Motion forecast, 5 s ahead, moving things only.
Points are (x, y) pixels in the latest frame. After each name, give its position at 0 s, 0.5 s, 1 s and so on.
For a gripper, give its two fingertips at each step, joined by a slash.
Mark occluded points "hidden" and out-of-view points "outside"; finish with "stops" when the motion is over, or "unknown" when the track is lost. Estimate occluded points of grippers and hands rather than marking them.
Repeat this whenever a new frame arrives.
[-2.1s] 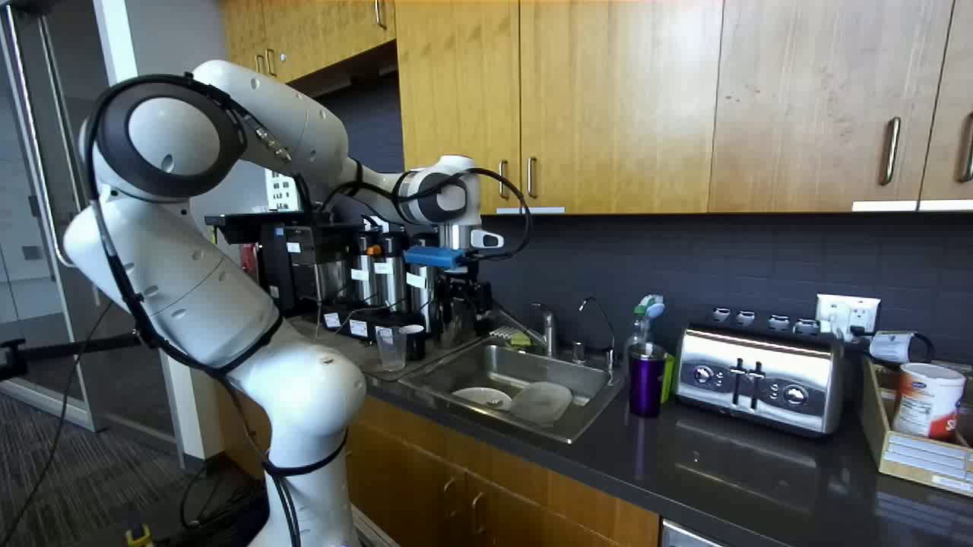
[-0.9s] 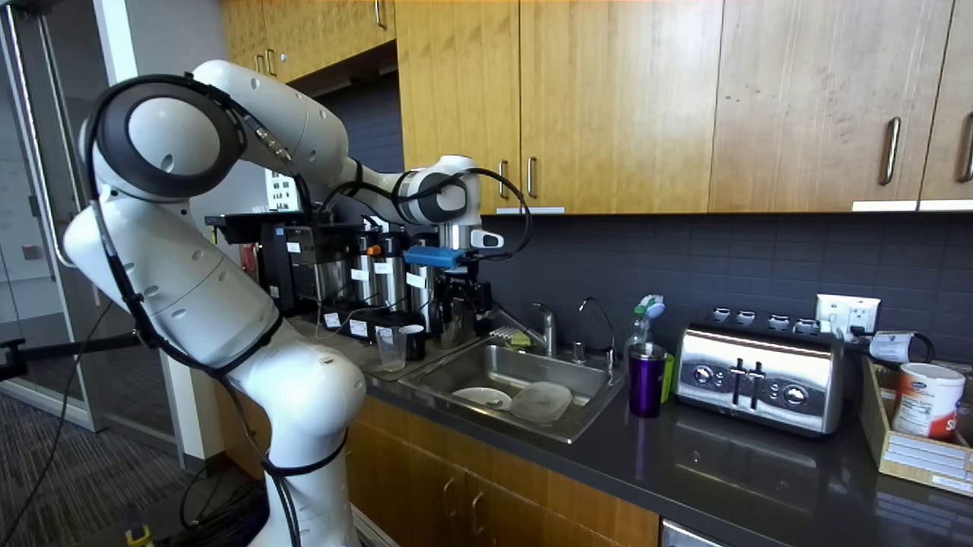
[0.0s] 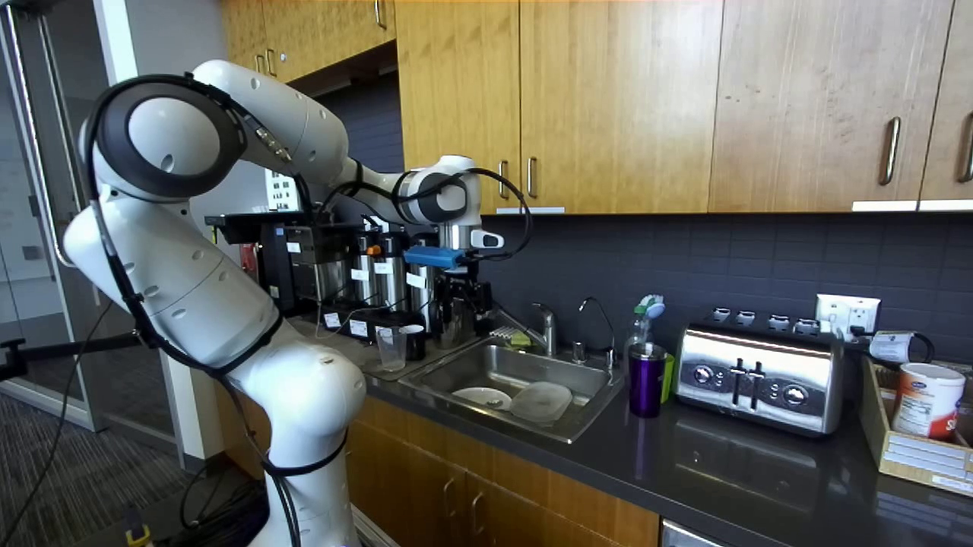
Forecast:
gripper: (478, 332)/(449, 324) (476, 338)/(447, 330) (478, 342)/(449, 334) (481, 340)/(452, 333) (484, 340)/(455, 333) (487, 341)/(458, 334) (493, 346)/(464, 340) (500, 345)/(472, 339) (511, 332)/(484, 327) (516, 318)/(489, 315) (521, 317)/(494, 314)

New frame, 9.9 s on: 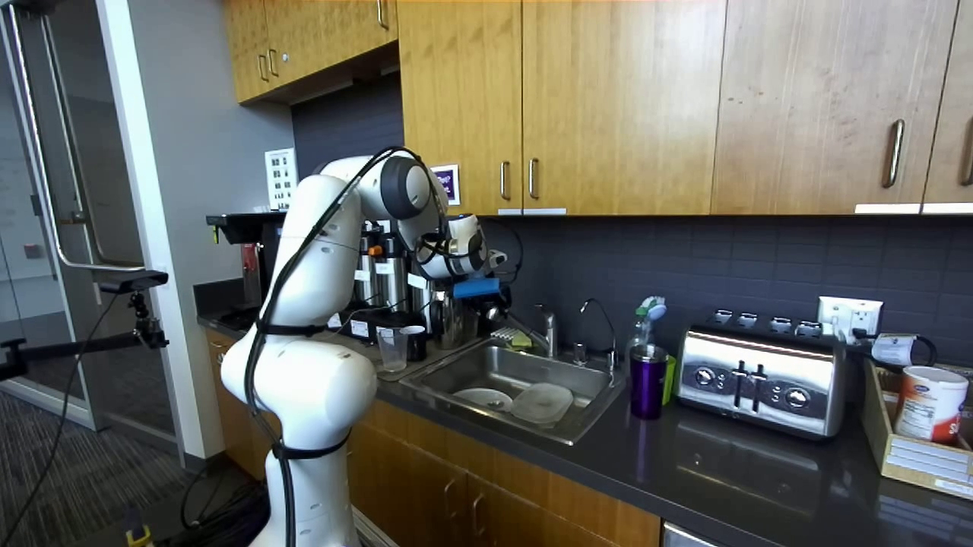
metal faucet spout: (518, 327) (529, 330) (541, 332) stops
gripper: (506, 317)/(487, 319) (520, 323)/(501, 327) (559, 323)/(539, 330) (555, 319)/(528, 326) (541, 322)/(515, 327) (527, 327)/(501, 331) (516, 329)/(489, 331) (507, 330)/(480, 331) (513, 326)/(486, 327) (521, 324)/(495, 323) (527, 327)/(501, 325)

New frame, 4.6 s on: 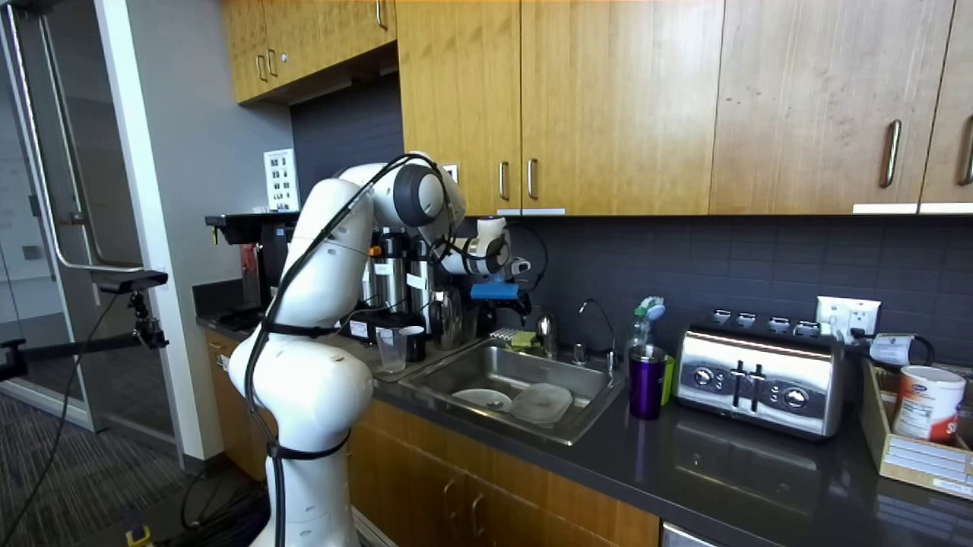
gripper: (523, 324)/(497, 323) (527, 328)/(502, 326) (528, 335)/(503, 333) stops

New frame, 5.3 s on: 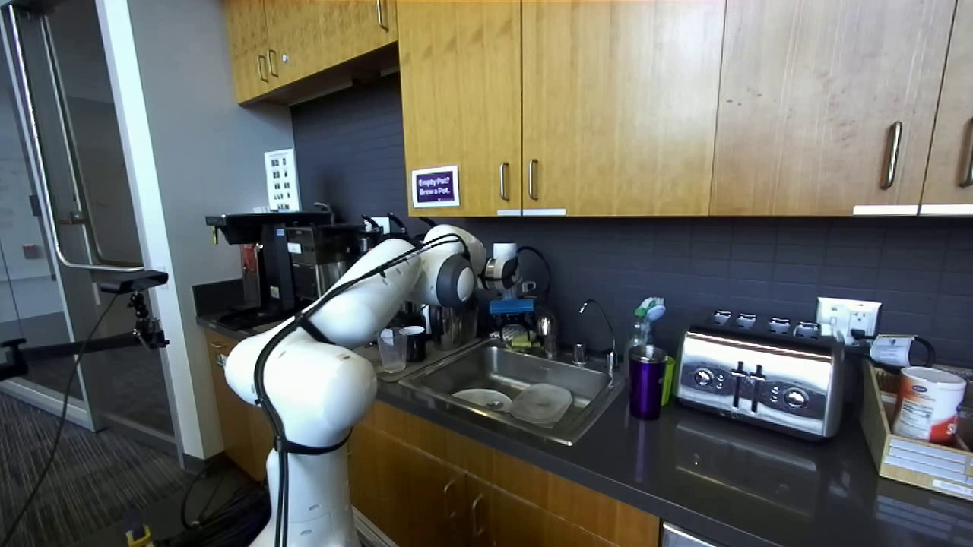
gripper: (529, 338)/(504, 339) (530, 340)/(505, 342) (530, 340)/(505, 343) (529, 341)/(506, 343) (523, 344)/(514, 345) (519, 344)/(519, 344) (518, 342)/(518, 342) (511, 338)/(510, 338) (509, 329)/(508, 329) (511, 320)/(511, 320) (506, 321)/(506, 321)

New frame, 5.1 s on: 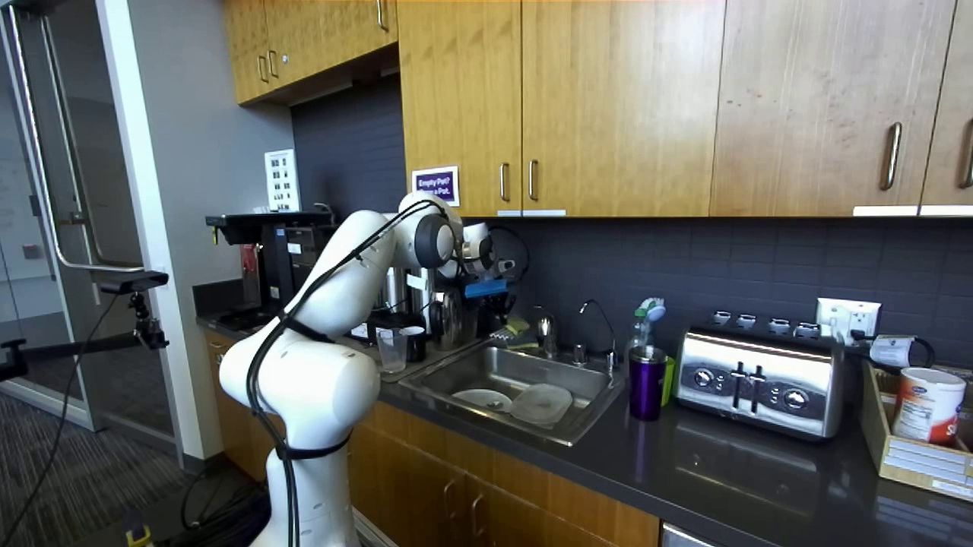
yellow-green sponge: (515, 325) (507, 327) (494, 330) (480, 333) (468, 338) (459, 349) (448, 359) (430, 370) (418, 375) (411, 380) (420, 386)
gripper: (506, 322)/(505, 322) (496, 323)/(495, 323) (481, 327)/(480, 327) (467, 329)/(466, 329) (454, 333)/(453, 333) (445, 343)/(445, 343) (433, 352)/(433, 352) (415, 361)/(414, 361) (403, 366)/(402, 366) (393, 373)/(393, 373) (401, 383)/(400, 382)

